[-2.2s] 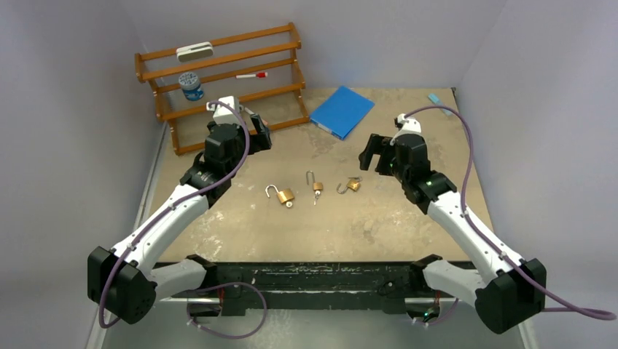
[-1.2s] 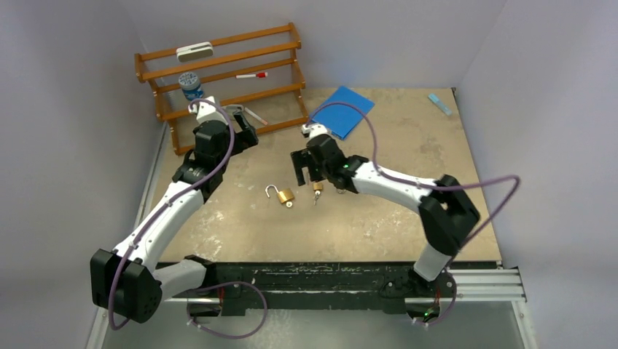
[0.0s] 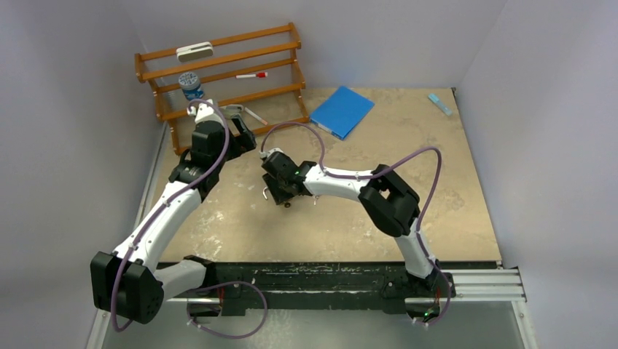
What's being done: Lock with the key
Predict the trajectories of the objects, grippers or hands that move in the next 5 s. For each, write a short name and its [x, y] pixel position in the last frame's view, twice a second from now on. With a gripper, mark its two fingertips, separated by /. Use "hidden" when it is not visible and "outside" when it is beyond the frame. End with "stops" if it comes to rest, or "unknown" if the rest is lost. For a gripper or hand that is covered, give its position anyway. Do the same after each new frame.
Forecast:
large brass padlock: [279, 195] [277, 204] [287, 191] [295, 190] [298, 185] [299, 178] [300, 170] [303, 152] [305, 142] stops
small silver key: [287, 204] [290, 213] [299, 201] hidden hidden hidden hidden [321, 147] hidden hidden hidden
robot's left gripper: [228, 144]/[253, 135] [247, 135]/[271, 137] [282, 156]/[286, 181] [283, 152]/[290, 172] [287, 159]/[290, 174] [290, 167]/[292, 175] [292, 168]/[292, 169] [296, 139]/[297, 141] [297, 132]/[297, 133] stops
robot's right gripper: [277, 200]/[288, 193] [279, 211]/[288, 204] [287, 189]/[295, 182] [298, 191]/[303, 182] [300, 194]/[304, 186] [301, 183]/[306, 174] [300, 182]/[306, 171] [309, 174]/[324, 149] [308, 175]/[319, 144] [304, 177]/[311, 146] [313, 169]/[327, 139]

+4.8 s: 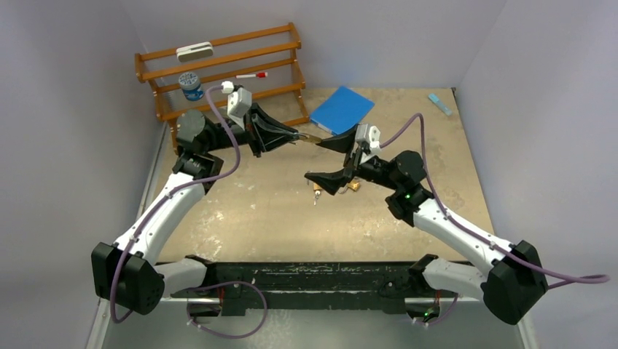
large brass padlock: [305, 138] [306, 147] [307, 148] [307, 148] [314, 146] [333, 147] [329, 152] [325, 157] [325, 158] [321, 151] [319, 149]
robot's left gripper: [299, 134]/[299, 135] [300, 137]/[300, 138] [300, 136]/[300, 138] [300, 137]/[300, 138] [286, 104]/[298, 123] [237, 77]/[266, 85] [283, 126]/[299, 142] [300, 116]/[313, 131] [297, 119]/[302, 147] [308, 127]/[310, 154] [311, 139]/[311, 146]
robot's right gripper: [306, 171]/[316, 141] [318, 170]/[333, 140] [306, 165]/[314, 138] [304, 159]/[307, 140] [318, 152]/[319, 148] [337, 154]/[339, 151] [341, 157]/[343, 154] [329, 165]/[331, 161] [328, 163]/[329, 159] [321, 154]/[322, 150] [320, 154]/[321, 151]

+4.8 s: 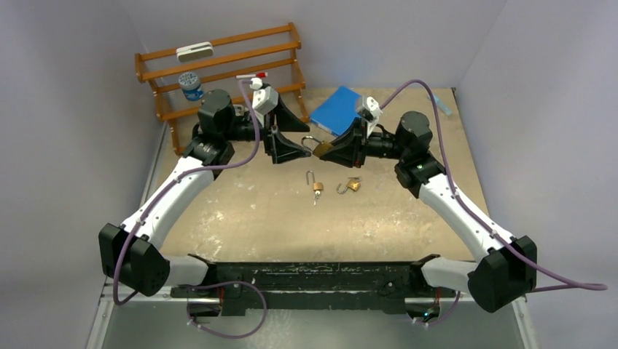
large brass padlock: [319, 148] [320, 150] [320, 136] [320, 126] [322, 123] [323, 122] [327, 123] [331, 125] [332, 126] [335, 136] [337, 137]
robot's left gripper: [310, 129]/[311, 152] [313, 142]/[313, 143] [308, 120]/[309, 121] [303, 120]/[303, 122] [306, 117]/[306, 119] [308, 118]/[308, 119] [311, 118]/[311, 120] [317, 122]/[318, 124] [320, 124]/[320, 126] [321, 118]/[320, 137] [320, 142]/[316, 159]
robot's right gripper: [320, 153]/[321, 149] [321, 157]/[321, 153] [330, 161]/[340, 128] [335, 140]/[332, 113] [335, 145]/[335, 116] [326, 137]/[326, 116] [325, 134]/[325, 116] [323, 133]/[323, 118] [324, 128]/[323, 124] [328, 135]/[328, 130] [331, 141]/[330, 136]

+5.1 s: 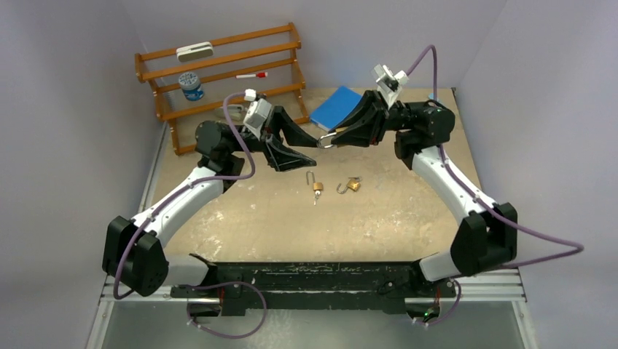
large brass padlock: [337, 137] [336, 136] [336, 135] [336, 135] [337, 127] [336, 126] [335, 125] [334, 125] [333, 122] stops
robot's left gripper: [320, 144]/[316, 161] [318, 140]/[315, 161] [323, 125]/[319, 146] [324, 130]/[320, 149] [325, 132]/[322, 147] [324, 138]/[324, 140] [324, 137]/[324, 139] [321, 134]/[321, 136] stops
robot's right gripper: [331, 138]/[329, 133] [331, 135]/[329, 132] [332, 137]/[329, 132] [332, 136]/[330, 131] [332, 129]/[330, 124] [330, 128]/[328, 123] [330, 128]/[328, 123] [329, 126]/[327, 122] [328, 124]/[326, 120] [324, 125]/[322, 120] [320, 125]/[318, 120]

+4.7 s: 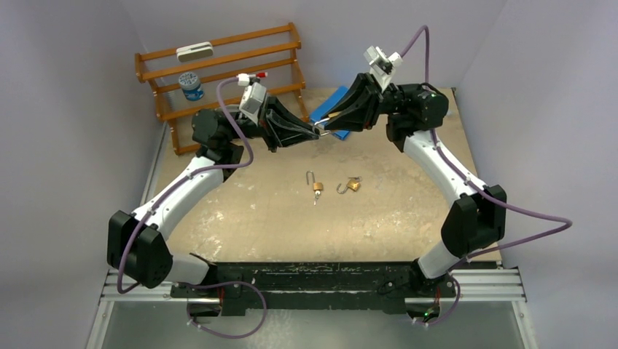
large brass padlock: [331, 121] [329, 123] [326, 124] [326, 121] [324, 116] [321, 113] [316, 111] [313, 113] [315, 114] [314, 111] [314, 120]
robot's left gripper: [320, 133]/[320, 135] [320, 133]/[320, 135] [315, 135]/[315, 137] [317, 131]/[317, 133] [319, 129]/[319, 131] [312, 123]/[311, 125] [308, 115]/[308, 117] [308, 113]/[308, 115] [310, 115]/[310, 117] [307, 107]/[307, 108] [307, 119]/[307, 120]
robot's right gripper: [321, 125]/[319, 120] [319, 125]/[317, 121] [316, 130]/[314, 125] [315, 126]/[313, 121] [311, 121]/[309, 116] [306, 117]/[304, 112] [302, 112]/[303, 106] [298, 116]/[299, 111] [303, 118]/[304, 113] [331, 133]/[336, 112] [333, 136]/[337, 112]

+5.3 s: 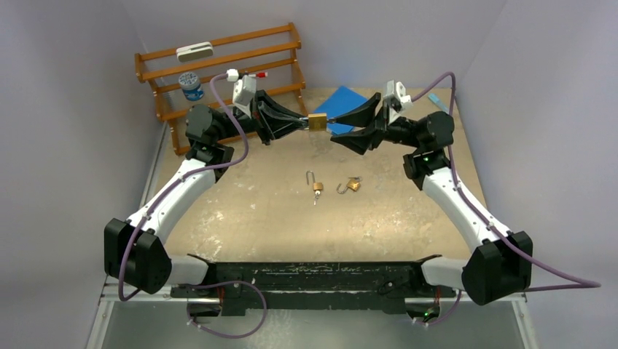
large brass padlock: [314, 121] [314, 121] [315, 124] hidden hidden hidden [247, 176] [242, 173] stops
small silver key: [330, 121] [330, 121] [331, 124] [317, 131] [303, 138] [280, 151] [259, 164] [254, 170] [254, 176] stops
robot's left gripper: [307, 119]/[307, 121] [307, 119]/[307, 121] [308, 121]/[308, 123] [304, 116]/[305, 118] [263, 128]/[264, 128] [252, 169]/[254, 169] [243, 173]/[244, 173] [238, 169]/[240, 169] [238, 169]/[240, 169] [233, 158]/[242, 156] [226, 141]/[243, 139]
robot's right gripper: [331, 136]/[333, 119] [332, 132]/[332, 120] [332, 123]/[332, 123] [371, 111]/[371, 110] [331, 126]/[331, 126] [280, 147]/[280, 147] [263, 168]/[263, 168] [258, 169]/[258, 169] [255, 175]/[258, 173] [260, 177]/[271, 171] [281, 160]/[304, 149]

